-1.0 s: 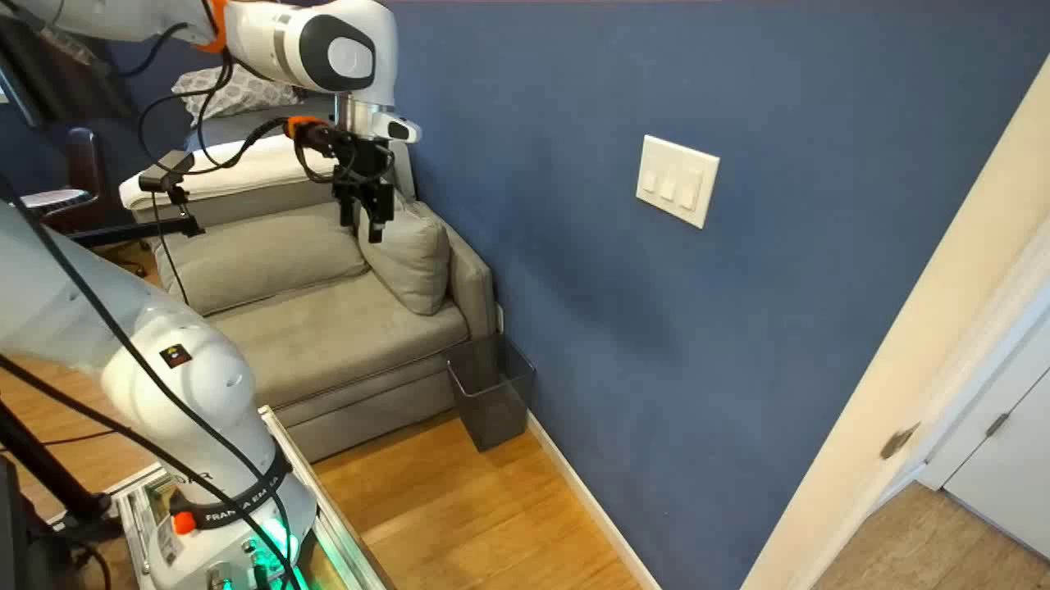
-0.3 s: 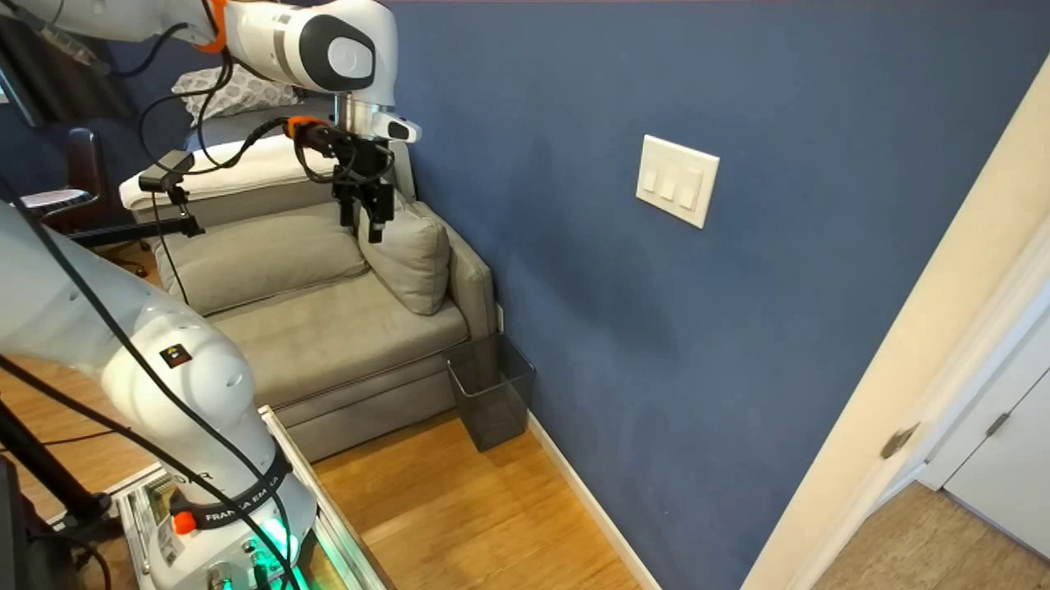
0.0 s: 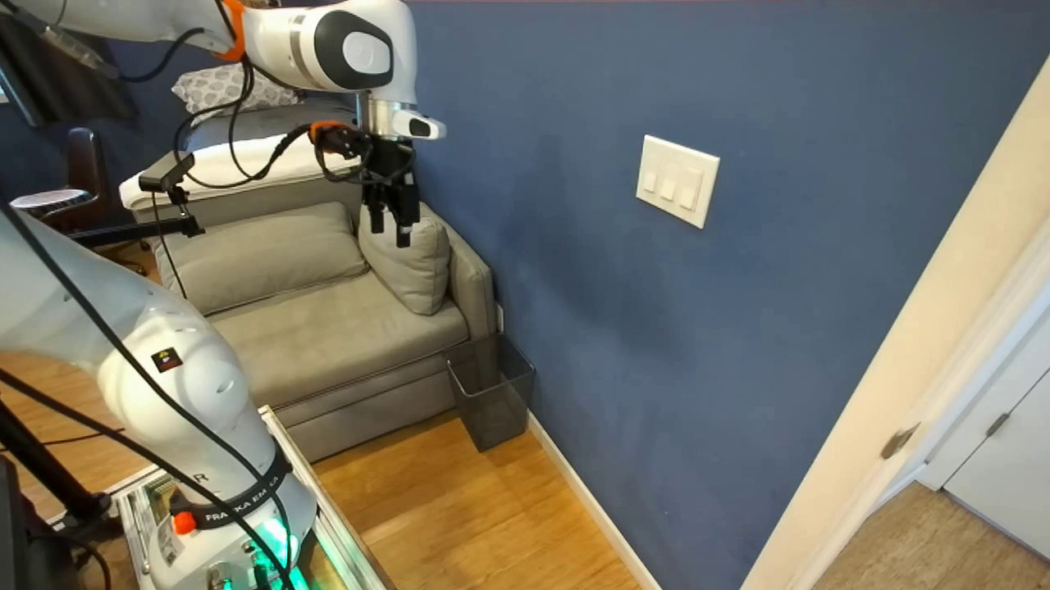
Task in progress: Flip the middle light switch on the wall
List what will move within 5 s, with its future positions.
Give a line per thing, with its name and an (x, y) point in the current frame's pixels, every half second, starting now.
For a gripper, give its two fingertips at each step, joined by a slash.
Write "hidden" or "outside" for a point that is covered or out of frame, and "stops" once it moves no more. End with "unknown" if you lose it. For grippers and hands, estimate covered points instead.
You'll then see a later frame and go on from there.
gripper: (403, 245)/(379, 233) (495, 241)/(474, 228) (577, 213)/(565, 212) (604, 203)/(603, 203) (604, 203)/(603, 203) (620, 206)/(620, 206) (634, 195)/(634, 195) (646, 196)/(646, 196) (658, 192)/(658, 192) stops

